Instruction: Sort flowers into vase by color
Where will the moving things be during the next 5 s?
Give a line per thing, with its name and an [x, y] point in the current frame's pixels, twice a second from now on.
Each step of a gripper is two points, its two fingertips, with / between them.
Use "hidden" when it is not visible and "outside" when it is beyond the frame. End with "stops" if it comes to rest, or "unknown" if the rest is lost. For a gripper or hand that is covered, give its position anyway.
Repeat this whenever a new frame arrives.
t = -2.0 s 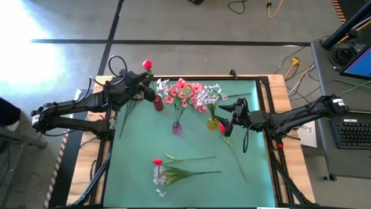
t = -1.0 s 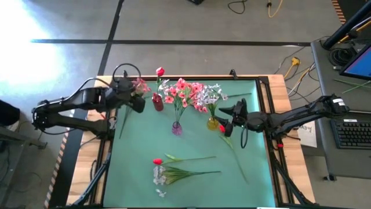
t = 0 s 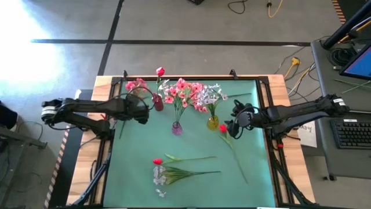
robot's left gripper: [130, 110]/[137, 113] [127, 111]/[135, 115] [127, 111]/[135, 114] [126, 112]/[133, 114] [126, 112]/[130, 113] [128, 112]/[128, 112] [131, 113]/[131, 113] [132, 113]/[134, 113] [130, 111]/[137, 113] [131, 107]/[138, 108] [132, 108]/[139, 110]

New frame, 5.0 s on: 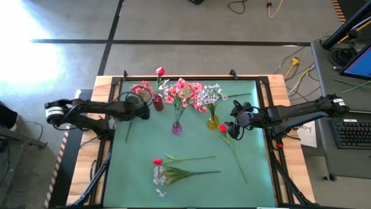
pink flower bunch: [137, 103] [136, 102] [134, 102] [132, 102] [128, 97] [123, 83] [123, 71] [129, 73] [131, 80] [139, 90] [155, 127]
robot's left gripper: [132, 108]/[139, 110] [133, 110]/[138, 112] [134, 111]/[134, 111] [132, 112]/[132, 112] [127, 106]/[127, 106] [120, 92]/[120, 92] [122, 86]/[122, 86] [128, 89]/[128, 89] [132, 96]/[132, 96] [138, 107]/[138, 107] [150, 135]/[150, 135]

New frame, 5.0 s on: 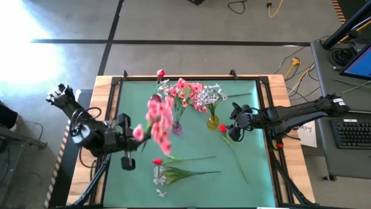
pink flower bunch: [155, 127] [167, 135] [178, 143] [190, 151] [172, 131] [153, 112] [163, 115] [173, 119] [179, 108] stops
robot's left gripper: [150, 135]/[150, 135] [163, 144]/[163, 144] [174, 148]/[174, 148] [184, 146]/[184, 146] [170, 130]/[170, 130] [160, 113]/[160, 113] [171, 121]/[171, 121] [176, 121]/[176, 121] [178, 112]/[178, 112] stops

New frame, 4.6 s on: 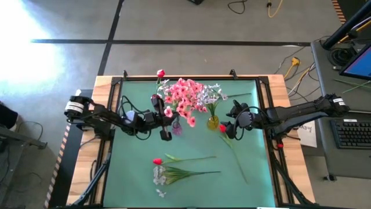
pink flower bunch: [181, 107] [182, 108] [182, 110] [183, 110] [181, 109] [175, 106] stops
robot's left gripper: [180, 112]/[180, 112] [180, 113]/[180, 113] [179, 113]/[179, 113] [180, 113]/[180, 113] [179, 112]/[180, 114] [176, 108]/[178, 114] [173, 112]/[175, 119] [172, 111]/[174, 121] [166, 112]/[169, 123] [162, 117]/[164, 127] [163, 123]/[164, 133]
robot's right gripper: [221, 122]/[226, 115] [221, 122]/[225, 115] [221, 122]/[225, 115] [220, 122]/[225, 115] [220, 122]/[225, 115] [220, 122]/[225, 115] [220, 122]/[225, 115] [220, 122]/[225, 115] [220, 129]/[224, 123] [230, 145]/[236, 141] [229, 150]/[235, 146]

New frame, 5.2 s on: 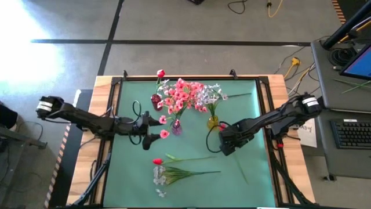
red tulip: [232, 148] [233, 147] [233, 147] [222, 149] [211, 150] [198, 152] [182, 156] [169, 156] stops
robot's left gripper: [164, 125]/[165, 135] [163, 126]/[164, 137] [162, 125]/[162, 135] [162, 125]/[162, 135] [161, 132]/[159, 145] [165, 135]/[162, 148] [168, 137]/[165, 150] [171, 144]/[167, 158] [173, 144]/[169, 158] [172, 147]/[170, 155] [171, 151]/[171, 151]
robot's right gripper: [230, 151]/[236, 147] [232, 148]/[235, 147] [234, 149]/[235, 149] [224, 153]/[224, 152] [203, 156]/[203, 156] [193, 152]/[192, 152] [177, 156]/[177, 155] [167, 155]/[167, 154] stops

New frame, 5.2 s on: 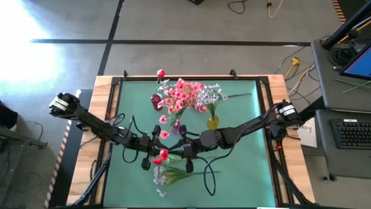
red tulip: [167, 154] [166, 148] [152, 139] [140, 117] [132, 99] [147, 90] [148, 80] [150, 77] [152, 73] stops
robot's left gripper: [171, 151]/[171, 151] [169, 149]/[169, 149] [161, 143]/[161, 143] [150, 121]/[150, 121] [144, 104]/[144, 104] [151, 97]/[151, 97] [152, 88]/[152, 88] [152, 81]/[152, 81] [154, 77]/[154, 77] [156, 79]/[156, 79] [156, 80]/[156, 80]
robot's right gripper: [166, 152]/[166, 152] [169, 152]/[168, 146] [177, 152]/[175, 142] [182, 152]/[180, 143] [191, 156]/[189, 147] [200, 154]/[198, 146] stops

